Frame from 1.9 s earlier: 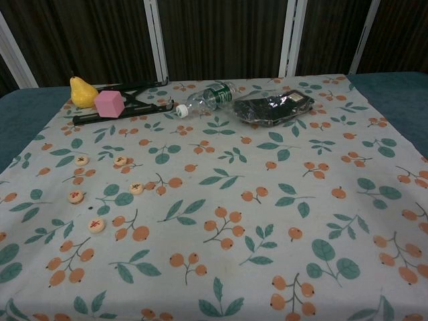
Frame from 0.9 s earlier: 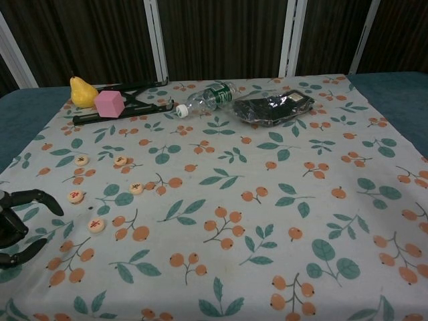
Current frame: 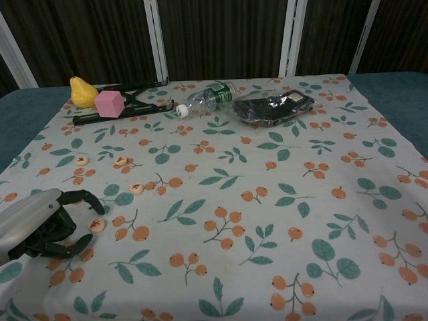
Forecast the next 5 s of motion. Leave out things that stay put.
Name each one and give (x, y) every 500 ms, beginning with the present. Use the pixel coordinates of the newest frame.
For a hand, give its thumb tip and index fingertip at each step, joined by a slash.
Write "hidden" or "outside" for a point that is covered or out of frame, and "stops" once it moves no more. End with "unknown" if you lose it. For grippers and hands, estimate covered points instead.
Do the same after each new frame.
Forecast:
wooden Chinese chess piece with red character: (96, 225) (96, 225) (96, 227) (76, 202) (67, 189) (71, 192) (72, 193) (72, 193) hidden hidden hidden
left robot hand: (91, 235)/(103, 213) (95, 234)/(106, 215) (97, 235)/(104, 220) (77, 210)/(83, 196) (69, 196)/(75, 182) (73, 198)/(78, 184) (76, 197)/(81, 183) (93, 189)/(99, 173) (120, 194)/(125, 177) (131, 196)/(137, 180) (134, 197)/(138, 183)

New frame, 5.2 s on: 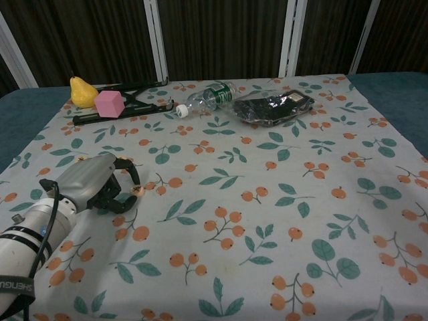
wooden Chinese chess piece with black character: (138, 191) (127, 178) (86, 176) (78, 183) (73, 186) (70, 186) stops
left robot hand: (135, 197)/(138, 184) (124, 186)/(128, 171) (83, 183)/(88, 169) (75, 191)/(80, 176) (69, 193)/(75, 179) (66, 193)/(72, 179) (65, 189)/(72, 175) (70, 150)/(75, 137) (75, 154)/(79, 142) (78, 167)/(81, 154) (82, 167)/(84, 154)

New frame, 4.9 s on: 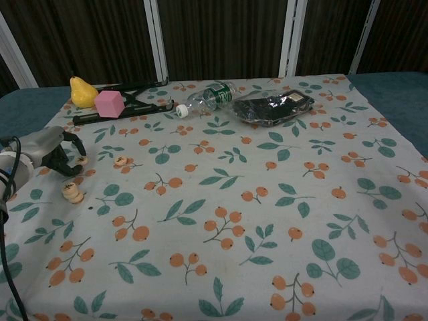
wooden Chinese chess piece with black character: (82, 160) (82, 160) (90, 155) (70, 175) (66, 181) (67, 182) stops
left robot hand: (82, 167)/(84, 154) (82, 167)/(82, 154) (88, 162)/(92, 149) (66, 182)/(73, 169) (62, 188)/(69, 175) (64, 188)/(71, 175) (66, 183)/(74, 170) (84, 158)/(92, 144) (115, 145)/(120, 132) (120, 161)/(122, 147) (122, 166)/(125, 154)

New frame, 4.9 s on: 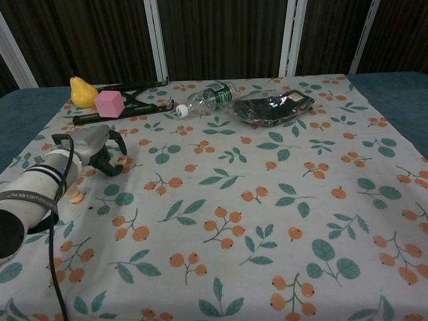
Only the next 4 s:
wooden Chinese chess piece with black character: (120, 160) (122, 160) (114, 152) (74, 171) (66, 175) (64, 178) (64, 180) stops
left robot hand: (122, 167)/(125, 154) (124, 166)/(125, 154) (114, 158)/(117, 146) (73, 177)/(79, 165) (65, 182)/(70, 169) (62, 184)/(68, 171) (62, 183)/(69, 170) (62, 183)/(70, 169) outside

